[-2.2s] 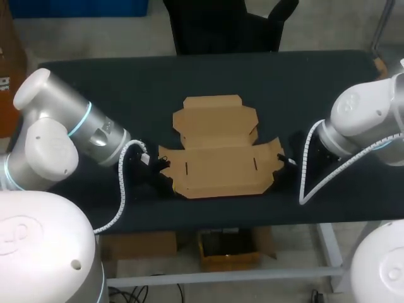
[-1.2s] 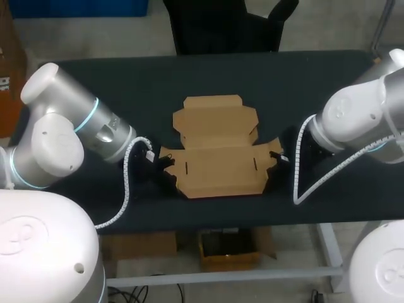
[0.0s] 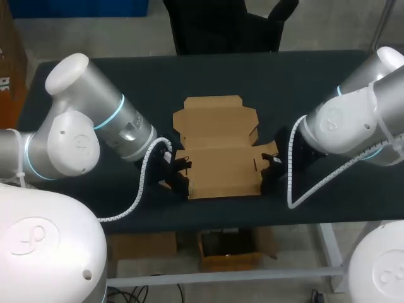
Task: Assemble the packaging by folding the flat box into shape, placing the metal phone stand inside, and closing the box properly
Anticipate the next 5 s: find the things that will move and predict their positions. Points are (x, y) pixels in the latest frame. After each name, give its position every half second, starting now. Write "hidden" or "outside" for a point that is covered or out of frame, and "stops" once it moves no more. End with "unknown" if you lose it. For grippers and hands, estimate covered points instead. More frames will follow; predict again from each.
robot's left gripper: (186, 189) (190, 188) (192, 188) (194, 190) (194, 191) (182, 179) (171, 162) (163, 146) (153, 128) (152, 126) (155, 118)
robot's right gripper: (265, 183) (261, 184) (257, 186) (256, 189) (256, 187) (274, 178) (290, 162) (302, 140) (306, 125) (307, 124) (297, 116)

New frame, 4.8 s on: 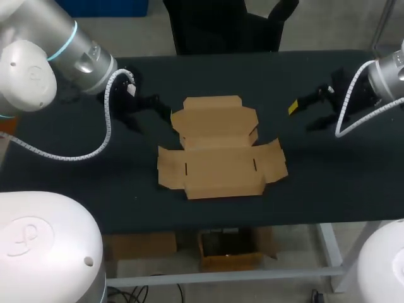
brown cardboard box: (220, 151) (220, 151) (220, 151) (220, 151) (220, 151) (220, 151) (220, 151) (219, 150) (219, 145) (222, 139) (223, 138)
robot's left gripper: (154, 123) (153, 114) (154, 107) (153, 106) (153, 105) (152, 106) (147, 107) (145, 108) (144, 109) (148, 110) (148, 110)
robot's right gripper: (303, 119) (290, 116) (278, 120) (272, 122) (268, 123) (262, 120) (256, 118) (251, 118) (252, 114) (255, 104) (259, 104)

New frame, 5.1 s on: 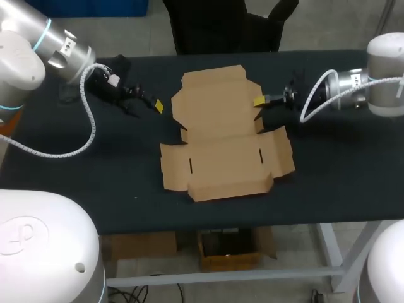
brown cardboard box: (223, 138) (224, 131) (220, 125) (218, 119) (216, 114) (214, 111) (214, 110) (215, 110) (214, 109) (213, 108) (212, 106)
robot's left gripper: (148, 110) (151, 99) (159, 91) (165, 89) (174, 85) (187, 82) (193, 81) (194, 81) (193, 81) stops
robot's right gripper: (259, 104) (263, 99) (260, 94) (259, 89) (258, 86) (257, 84) (256, 83) (257, 83) (258, 83) (257, 83) (262, 82)

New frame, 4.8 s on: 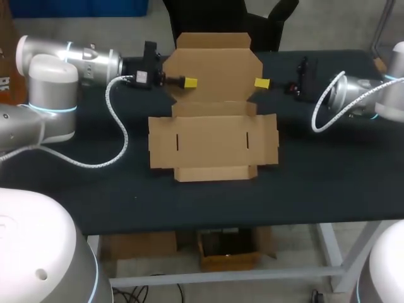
brown cardboard box: (213, 107) (213, 100) (215, 88) (217, 84) (220, 79) (221, 77) (222, 77) (223, 74) (224, 65) (227, 69) (228, 76)
robot's left gripper: (192, 81) (190, 74) (193, 63) (197, 57) (199, 54) (199, 54) (199, 54) (202, 54) (203, 48) (205, 48) (206, 58)
robot's right gripper: (259, 83) (270, 83) (285, 90) (294, 104) (292, 123) (290, 129) (277, 132) (263, 145) (260, 146) (263, 151) (263, 153)

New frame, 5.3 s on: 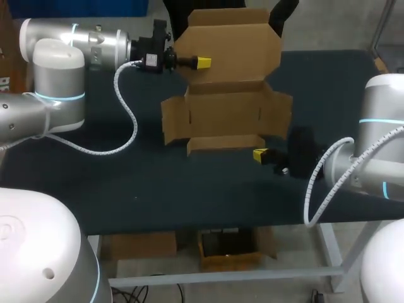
robot's right gripper: (260, 154) (248, 153) (242, 152) (239, 149) (233, 148) (233, 147) stops

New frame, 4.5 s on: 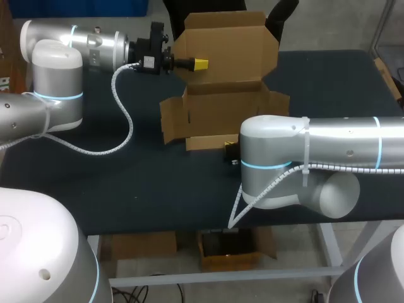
brown cardboard box: (225, 81) (225, 84) (226, 91) (228, 97) (229, 102) stops
robot's left gripper: (202, 62) (202, 67) (204, 78) (206, 88) (207, 95) stops

